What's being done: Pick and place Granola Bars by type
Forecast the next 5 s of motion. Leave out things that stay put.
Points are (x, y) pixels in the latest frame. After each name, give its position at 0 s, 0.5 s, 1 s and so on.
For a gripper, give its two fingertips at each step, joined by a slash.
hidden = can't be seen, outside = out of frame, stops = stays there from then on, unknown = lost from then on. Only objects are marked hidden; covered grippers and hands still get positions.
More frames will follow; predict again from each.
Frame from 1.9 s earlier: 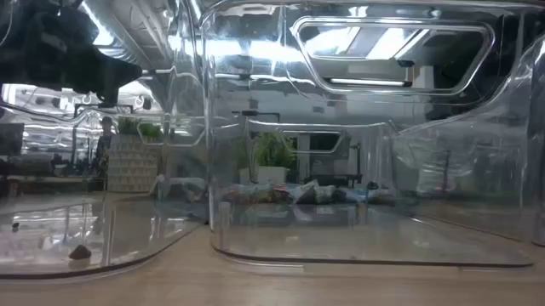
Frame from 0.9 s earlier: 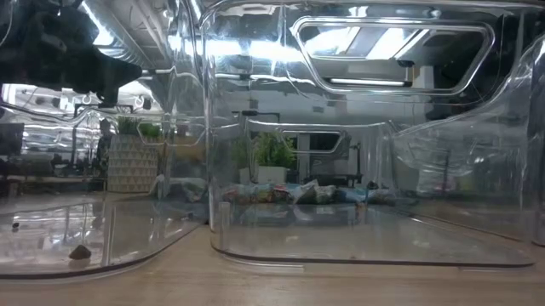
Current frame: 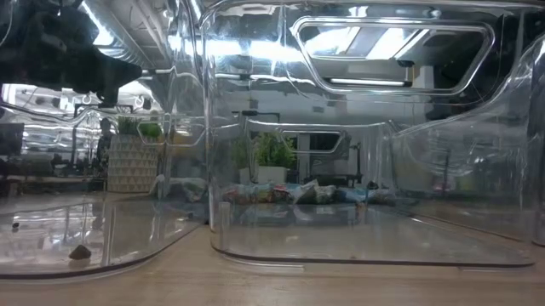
robot's left gripper: (142, 73)/(141, 73) (142, 73)/(141, 73) (142, 73)/(141, 72) (142, 73)/(141, 72) (142, 73)/(141, 73) (143, 62)/(143, 62) (144, 60)/(143, 60) (144, 61)/(143, 61) (144, 61)/(143, 61) (144, 60)/(143, 60) (147, 64)/(146, 64)
robot's right gripper: (428, 72)/(425, 74) (428, 72)/(425, 74) (428, 72)/(425, 74) (428, 72)/(425, 74) (428, 72)/(425, 74) (428, 72)/(425, 74) (428, 72)/(425, 74) (426, 75)/(423, 76) (423, 76)/(421, 76) (425, 40)/(423, 42) (426, 38)/(423, 40)

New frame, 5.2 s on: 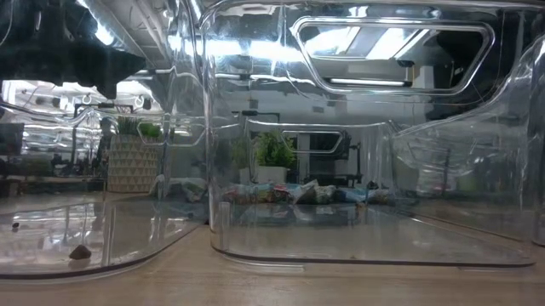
blue granola bar: (393, 196) (393, 196) (393, 196) (393, 196) (393, 196) (393, 196) (395, 196) (396, 194) (402, 176) (409, 121) (414, 71)
robot's right gripper: (425, 37)/(422, 39) (419, 34)/(416, 40) outside/(418, 14) (403, 31)/(419, 49) (378, 102)/(400, 109) (379, 164)/(402, 162) (381, 195)/(407, 196) (378, 197)/(393, 198) (384, 189)/(386, 189) (383, 145)/(385, 146) (387, 59)/(387, 62)

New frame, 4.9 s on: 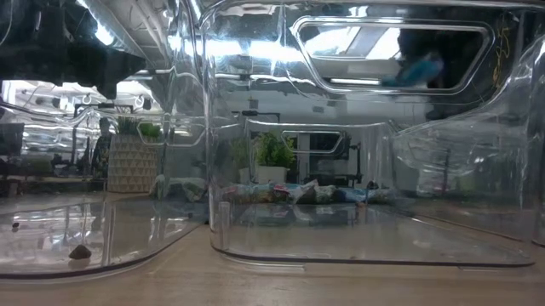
blue granola bar: (414, 71) hidden hidden hidden hidden hidden (519, 139) (515, 181) (508, 199) stops
robot's right gripper: (386, 78)/(386, 80) (404, 8)/(404, 11) outside outside (478, 64)/(476, 67) (474, 128)/(475, 129) (492, 184)/(493, 184) (488, 196)/(492, 198) (495, 170)/(504, 175) (434, 69)/(443, 81) (354, 37)/(362, 51)

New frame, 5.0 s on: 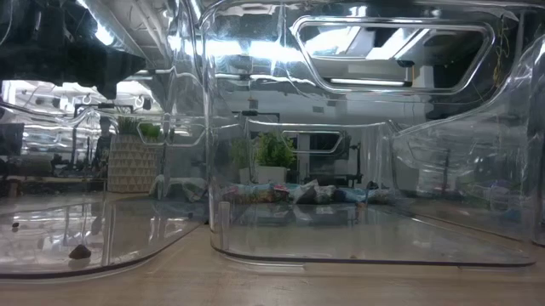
green and red granola bar: (349, 194) (349, 194) (349, 194) (349, 194) (349, 194) (349, 194) (349, 194) (351, 186) (352, 153) (359, 88) (364, 46)
robot's right gripper: (354, 37)/(362, 51) (335, 67)/(341, 75) (342, 110)/(351, 113) (331, 142)/(351, 147) (329, 175)/(351, 176) (331, 190)/(349, 189) (338, 190)/(341, 189) (345, 184)/(346, 184) (346, 148)/(346, 149) (350, 80)/(350, 80) (351, 22)/(351, 23)

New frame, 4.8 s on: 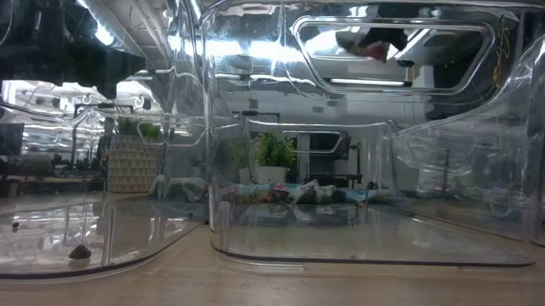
green and red granola bar: (364, 46) hidden hidden hidden (324, 82) (323, 121) (321, 156) (320, 174) (319, 201) stops
robot's right gripper: (353, 45)/(353, 45) outside outside outside (292, 37)/(293, 38) (300, 126)/(301, 127) (303, 158)/(303, 158) (307, 159)/(312, 160) (316, 113)/(324, 118) (314, 37)/(319, 46) (315, 34)/(317, 42)

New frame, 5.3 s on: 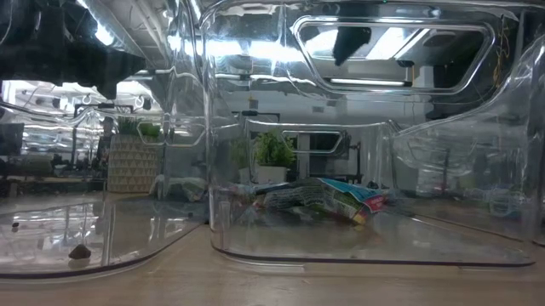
light blue granola bar: (366, 196) (366, 196) (366, 196) (366, 196) (366, 196) (366, 194) (364, 187) (355, 162) (371, 95) hidden hidden
robot's right gripper: (326, 57)/(330, 64) (344, 108)/(350, 113) (354, 150)/(361, 153) (351, 171)/(360, 173) (354, 191)/(362, 190) (354, 200)/(362, 199) (360, 196)/(362, 196) (350, 156)/(351, 156) (357, 92)/(359, 92) (383, 12)/(384, 14) outside

